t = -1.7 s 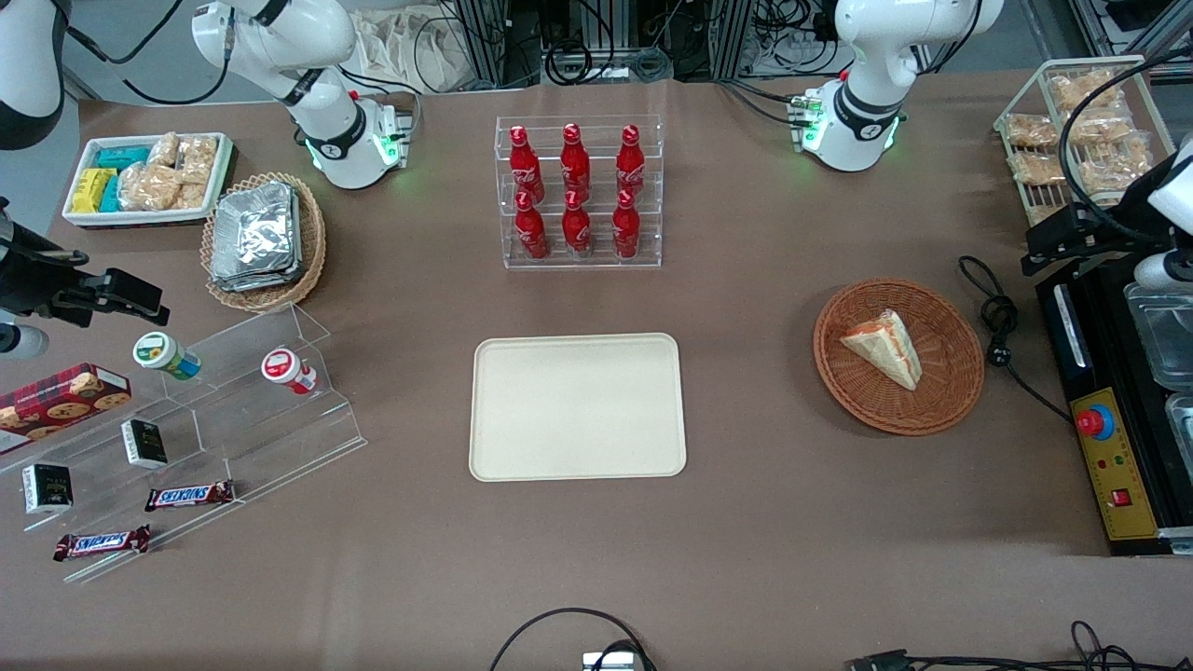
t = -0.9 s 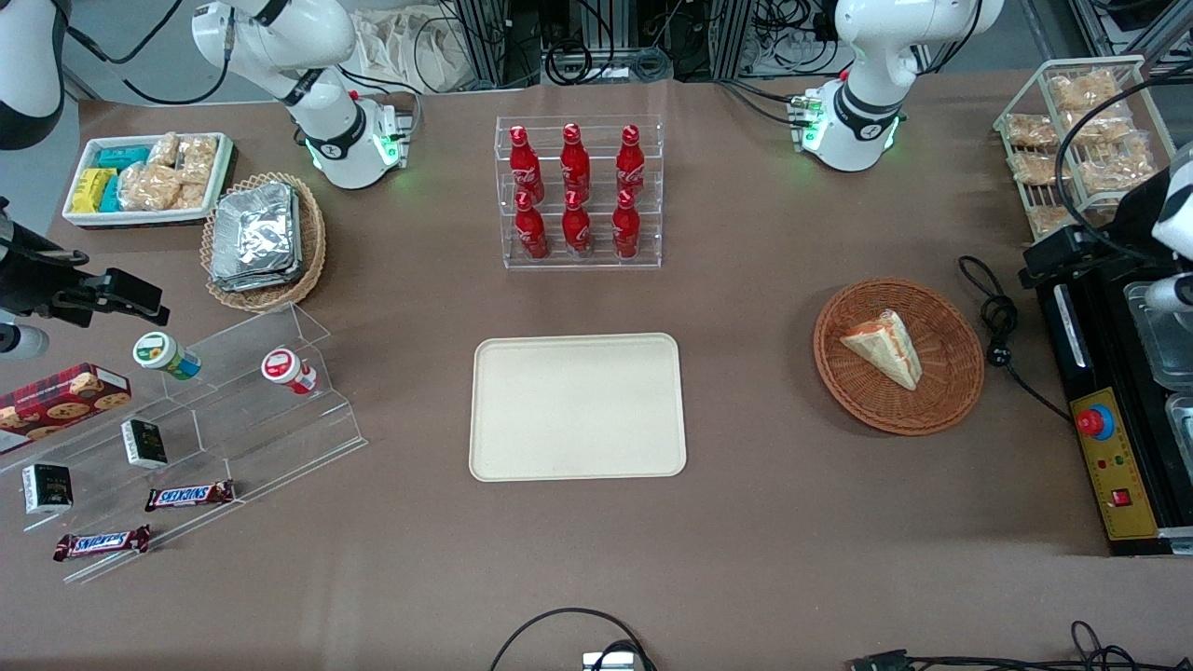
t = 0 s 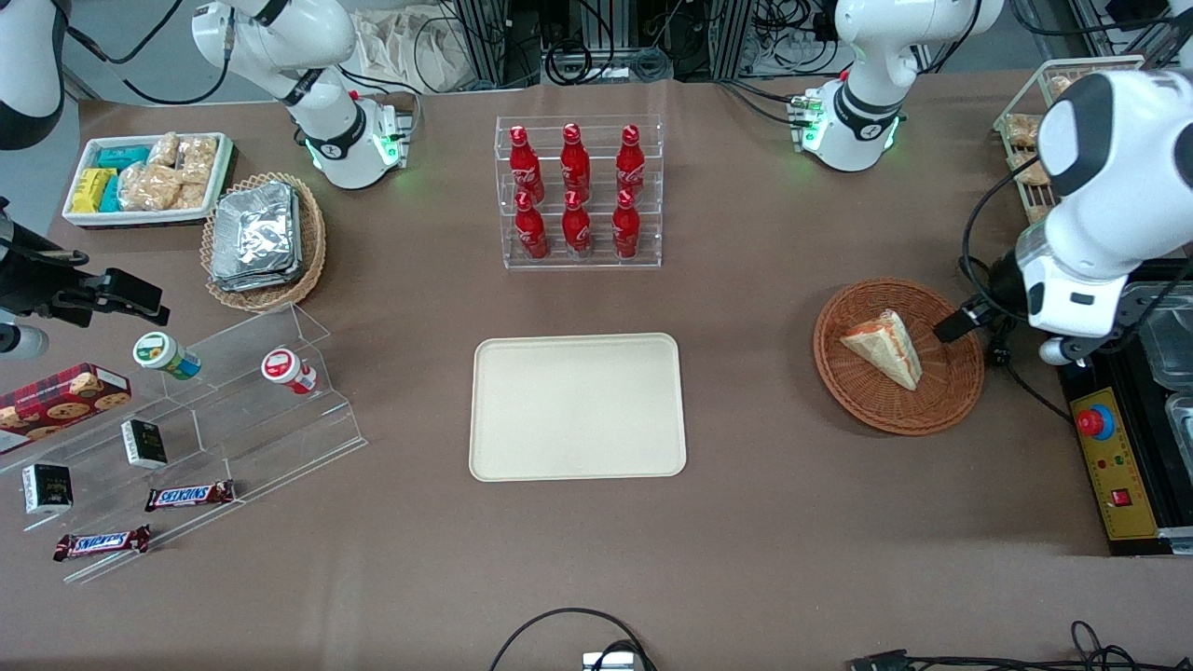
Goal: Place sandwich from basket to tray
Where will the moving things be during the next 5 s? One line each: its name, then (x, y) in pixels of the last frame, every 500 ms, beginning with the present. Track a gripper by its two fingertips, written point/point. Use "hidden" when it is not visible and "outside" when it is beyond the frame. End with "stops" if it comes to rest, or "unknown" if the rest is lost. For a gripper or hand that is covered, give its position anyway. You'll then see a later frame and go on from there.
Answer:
wrapped triangular sandwich: (885, 347) (885, 347) (885, 347) (885, 347) (885, 347) (892, 348) (904, 350) (873, 363) (829, 370) (764, 366) (712, 367)
gripper: (940, 336)/(988, 302) (911, 346)/(947, 310) (896, 350)/(923, 312) (883, 357)/(906, 319) (870, 359)/(893, 321) (871, 353)/(884, 332) (890, 340)/(902, 328) (882, 340)/(897, 334) (809, 341)/(826, 339) (751, 334)/(771, 335) (709, 334)/(728, 337)

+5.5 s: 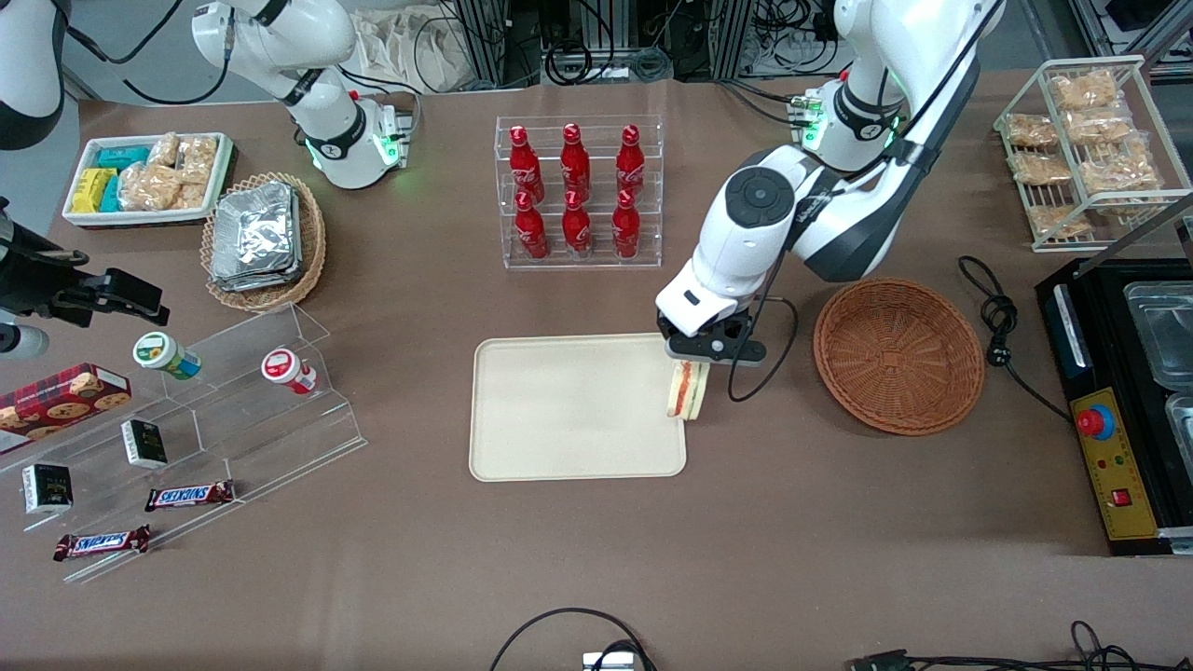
wrapped triangular sandwich: (688, 382) (658, 402) (650, 412) (642, 413) (632, 408) stops
gripper: (684, 348)/(703, 350) (654, 366)/(671, 367) (646, 377)/(663, 377) (631, 382)/(647, 382) (626, 381)/(648, 382) (622, 380)/(655, 381) (620, 385)/(671, 384) (652, 414)/(707, 402) (777, 443)/(836, 415) (870, 435)/(934, 405) (941, 413)/(1011, 390)

